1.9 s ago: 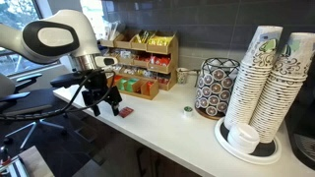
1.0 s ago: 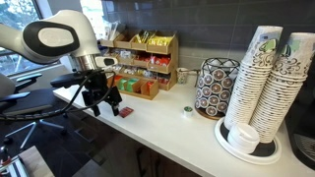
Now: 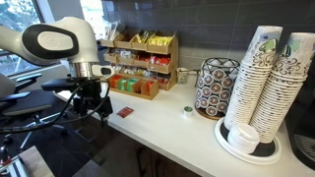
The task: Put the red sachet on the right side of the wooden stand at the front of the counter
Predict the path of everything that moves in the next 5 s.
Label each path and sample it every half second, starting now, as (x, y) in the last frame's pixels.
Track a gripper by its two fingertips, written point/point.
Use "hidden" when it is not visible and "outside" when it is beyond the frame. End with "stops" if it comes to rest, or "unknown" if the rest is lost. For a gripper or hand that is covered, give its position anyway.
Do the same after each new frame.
gripper: (105, 127)/(87, 126) (77, 149)/(59, 141) (80, 145)/(62, 137) (102, 115)/(88, 108) (103, 115)/(89, 108) (116, 109)/(102, 103) (125, 109)/(112, 104) (132, 109)/(118, 106) (133, 111)/(122, 109) (130, 111)/(127, 110) (129, 111)/(129, 110)

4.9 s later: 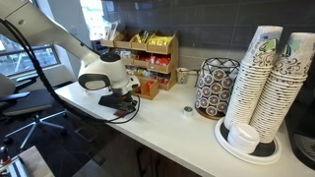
gripper: (129, 111)/(129, 111) (129, 106)/(129, 106) (130, 106)/(125, 104) (132, 109)/(120, 106) (129, 110)/(125, 109) (127, 109)/(127, 109) (128, 109)/(121, 108) (126, 108)/(111, 107) (122, 109)/(111, 109) (118, 110)/(116, 110) (118, 107)/(118, 107)

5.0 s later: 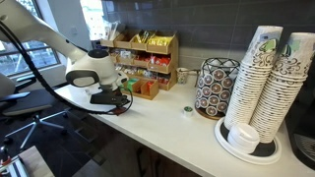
red sachet: (119, 111) (120, 92) (119, 90) (130, 84) (141, 82) (146, 83) (148, 84) (149, 85) stops
gripper: (118, 107)/(118, 107) (118, 87)/(118, 87) (118, 86)/(118, 86) (125, 76)/(125, 76) (131, 76)/(131, 76) (137, 78)/(137, 78) (143, 76)/(143, 76) (144, 80)/(144, 80) (146, 78)/(146, 78) (146, 80)/(146, 80) (148, 81)/(145, 81)

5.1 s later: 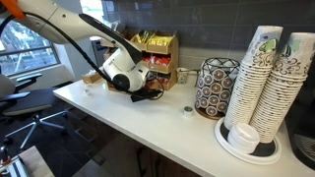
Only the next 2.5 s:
gripper: (149, 80)/(145, 82) (150, 81)/(139, 83) (148, 79)/(136, 83) (139, 83)/(125, 87) (130, 91)/(115, 92) (125, 82)/(109, 81)

